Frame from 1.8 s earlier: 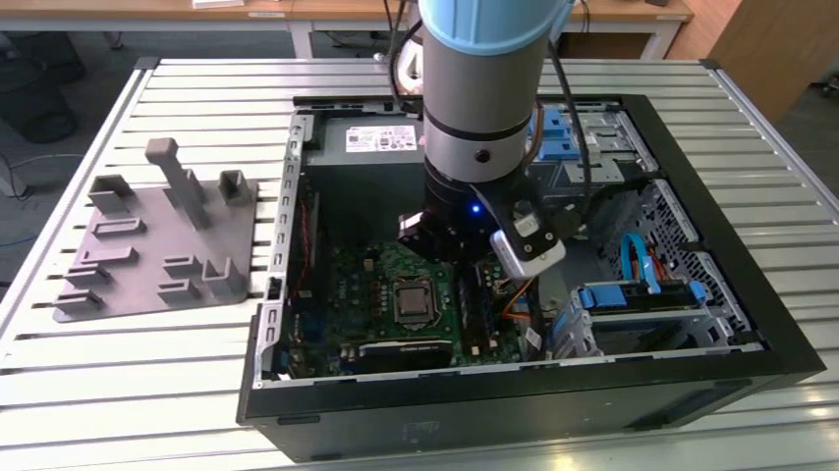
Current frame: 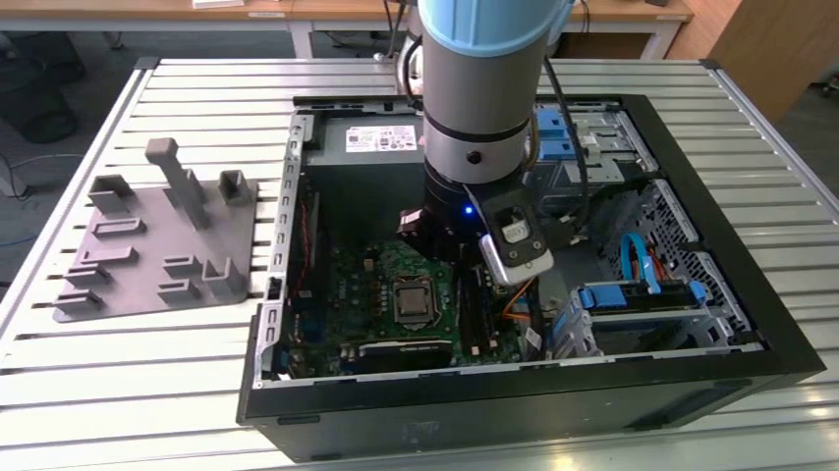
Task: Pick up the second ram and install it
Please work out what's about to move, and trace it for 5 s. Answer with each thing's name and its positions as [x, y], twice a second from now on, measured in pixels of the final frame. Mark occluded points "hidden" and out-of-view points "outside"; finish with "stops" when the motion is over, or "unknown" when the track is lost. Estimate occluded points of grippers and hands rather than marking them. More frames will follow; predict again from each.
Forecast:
RAM stick: [458, 273] [458, 274] [458, 275] [458, 278] [459, 281] [459, 284] [461, 287] [463, 292] stops

